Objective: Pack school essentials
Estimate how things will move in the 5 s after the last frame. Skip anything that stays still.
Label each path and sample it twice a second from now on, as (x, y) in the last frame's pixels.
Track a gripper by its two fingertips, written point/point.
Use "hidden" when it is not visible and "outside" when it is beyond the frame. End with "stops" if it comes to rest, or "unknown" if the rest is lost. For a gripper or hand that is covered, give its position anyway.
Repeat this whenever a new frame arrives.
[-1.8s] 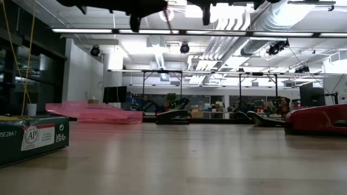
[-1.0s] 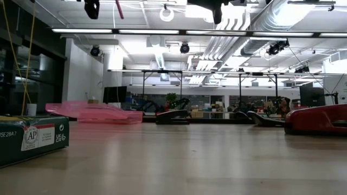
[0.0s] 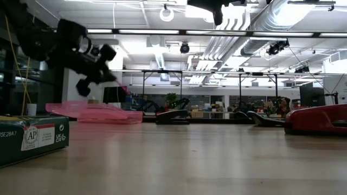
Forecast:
pink pencil: (117, 83) (112, 95) (115, 100) (115, 102) hidden hidden hidden hidden hidden hidden hidden
robot's left gripper: (117, 78)/(117, 78) (113, 100)/(113, 100) (114, 99)/(114, 98) (115, 101)/(115, 101) (113, 104)/(118, 101) (124, 93)/(130, 87) (138, 26)/(139, 17) outside outside outside (113, 46)/(101, 30)

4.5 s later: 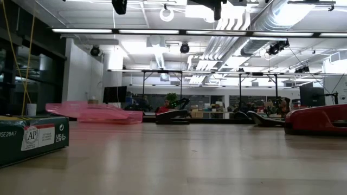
green and yellow crayon box: (28, 140) (28, 140) (28, 140) (28, 140) (30, 134) (56, 105) (98, 62) (140, 19) (148, 11) (132, 46) (111, 90)
robot's left gripper: outside (113, 46)/(101, 30) (52, 119)/(25, 104) (26, 133)/outside (16, 131)/(5, 127) (94, 60)/(94, 60) (136, 12)/(136, 12) (140, 11)/(140, 11) (140, 12)/(140, 12) (128, 52)/(128, 52) (109, 89)/(109, 89)
robot's right gripper: outside outside outside/(187, 1) outside/(188, 3) outside/(188, 4) outside/(188, 4) outside/(188, 4) outside/(187, 3) outside/(183, 2) outside/(183, 4) outside/(184, 6)

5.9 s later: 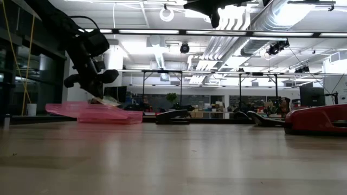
green and yellow crayon box: (106, 106) (105, 108) (104, 110) (102, 111) stops
robot's left gripper: (101, 98)/(102, 98) (100, 86)/(107, 84) (117, 93)/(118, 93) (108, 105)/(109, 105) (111, 91)/(111, 91) (130, 13)/(130, 13) outside (133, 6)/outside (93, 65)/(72, 55) outside outside
robot's right gripper: outside/(184, 6) outside/(184, 7) outside/(184, 7) outside/(184, 7) outside/(184, 7) outside/(184, 7) outside/(183, 5) outside/(185, 3) outside/(194, 4) (195, 1)/(195, 7) (195, 1)/(195, 7)

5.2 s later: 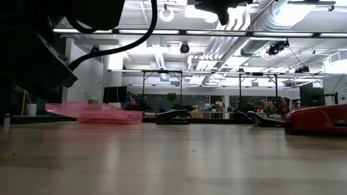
blue pen: hidden hidden hidden (10, 145) (10, 145) (16, 133) (33, 104) (50, 75) (105, 26) (147, 4) (155, 6)
robot's left gripper: outside outside (51, 88)/(51, 88) outside outside outside outside (4, 123)/(4, 123) (133, 5)/(133, 5) outside (157, 0)/(157, 0)
robot's right gripper: (195, 1)/(195, 7) (195, 1)/(195, 8) (195, 1)/(195, 8) (197, 6)/(196, 12) (197, 7)/(197, 13) (197, 7)/(197, 14) (197, 7)/(197, 14) (196, 9)/(197, 15) (197, 9)/(197, 15) outside/(193, 6) outside/(190, 2)

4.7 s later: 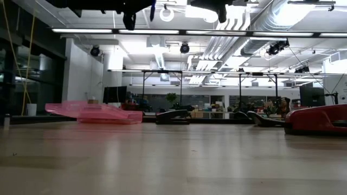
blue pen: (153, 5) (155, 7) (143, 54) (133, 100) (131, 105) (132, 104) (128, 111) stops
robot's left gripper: outside (157, 0)/(157, 0) (150, 46)/(150, 46) (128, 105)/(128, 105) (119, 107)/(119, 107) (122, 106)/(122, 107) (121, 106)/(122, 107) (133, 94)/(135, 95) (137, 109)/(137, 109) (143, 101)/(143, 101) (140, 110)/(140, 110)

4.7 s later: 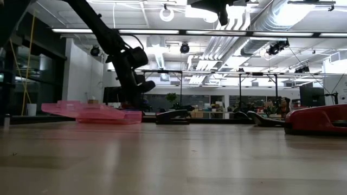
robot's left gripper: (139, 108)/(139, 108) (141, 111)/(141, 111) (141, 104)/(141, 104) (138, 96)/(138, 96) (138, 105)/(138, 105) (138, 108)/(138, 108) (133, 112)/(133, 112) (134, 105)/(134, 105) (154, 32)/(154, 32) outside outside
robot's right gripper: outside/(191, 6) outside/(191, 6) outside/(191, 6) outside/(191, 6) outside/(191, 6) outside/(191, 6) outside/(191, 6) outside/(191, 6) outside outside outside

